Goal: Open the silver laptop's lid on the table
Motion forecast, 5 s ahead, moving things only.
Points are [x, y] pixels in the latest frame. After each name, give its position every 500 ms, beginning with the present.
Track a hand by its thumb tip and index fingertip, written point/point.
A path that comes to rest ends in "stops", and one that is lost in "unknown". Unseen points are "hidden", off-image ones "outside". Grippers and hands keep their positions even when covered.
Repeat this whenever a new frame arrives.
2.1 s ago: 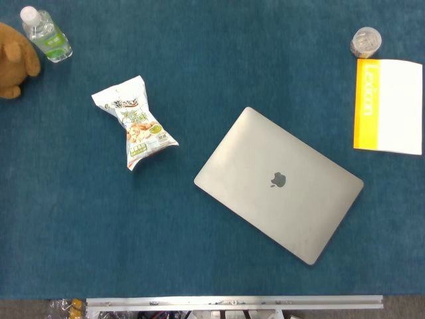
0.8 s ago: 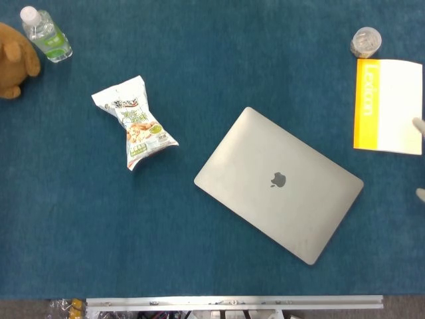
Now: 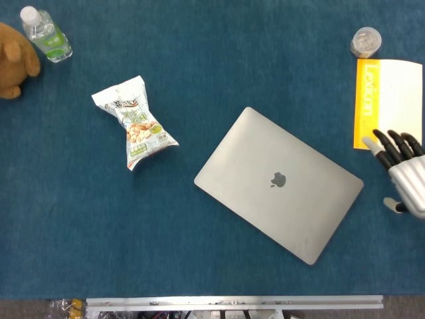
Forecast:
silver laptop: [279, 185] [279, 185] [278, 184] [276, 183] [260, 176] [248, 168] [241, 162] stops
right robot hand: [385, 200]/[365, 139] [373, 198]/[351, 138] [367, 194]/[345, 136] [361, 187]/[339, 134] [344, 170]/[323, 120] [329, 149]/[310, 99] [316, 127]/[299, 78] [306, 117]/[291, 63] [305, 153]/[283, 94] [317, 203]/[288, 150] [305, 225]/[270, 176]

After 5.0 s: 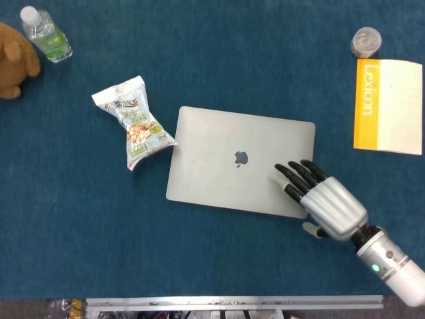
silver laptop: [241, 162] [241, 162] [242, 160] [243, 157] [243, 157] [243, 157] [243, 155] [241, 148] [240, 138] [239, 129] [240, 124]
white snack bag: [135, 122] [135, 122] [135, 122] [135, 122] [135, 122] [135, 122] [135, 122] [134, 121] [134, 121] [130, 117] [130, 109]
right robot hand: [305, 225]/[270, 176] [293, 222]/[258, 176] [290, 217]/[256, 169] [289, 211]/[255, 162] [261, 211]/[226, 164] [243, 210]/[206, 164] [238, 206]/[201, 163] [234, 197]/[197, 159] [232, 184]/[194, 149] [230, 167]/[192, 135] [231, 156]/[194, 123]

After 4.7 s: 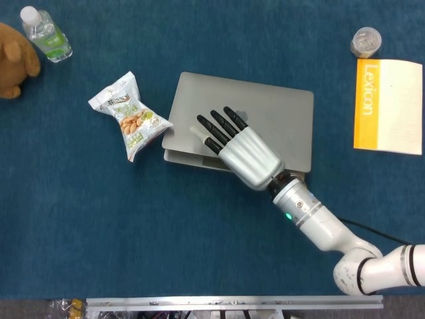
silver laptop: [239, 126] [241, 124] [243, 122] [243, 122] [243, 123] [244, 123] [244, 123] [244, 123] [244, 121] [246, 108] [249, 94]
white snack bag: [129, 115] [130, 106] [131, 100] stops
left robot hand: outside outside [76, 240]/[114, 193] [105, 233]/[149, 193] [126, 221]/[171, 184] [144, 210]/[187, 175] [151, 205]/[193, 170] stops
right robot hand: [229, 161]/[192, 129] [232, 152]/[196, 120] [234, 145]/[198, 112] [234, 142]/[198, 108] [235, 138]/[198, 105] [236, 135]/[199, 102] [236, 134]/[197, 100] [243, 126]/[206, 90] [268, 91]/[235, 51] [300, 54]/[275, 14] [329, 29]/[312, 1]

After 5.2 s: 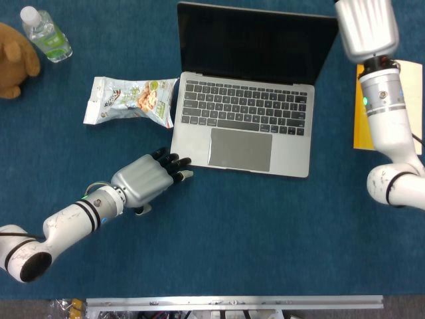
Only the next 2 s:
left robot hand: [149, 207]/[191, 173] [146, 199]/[187, 160] [90, 165]/[110, 109] [20, 160]/[20, 99] outside
right robot hand: [339, 21]/[324, 0] [327, 31]/[310, 0] [389, 74]/[379, 14] outside outside

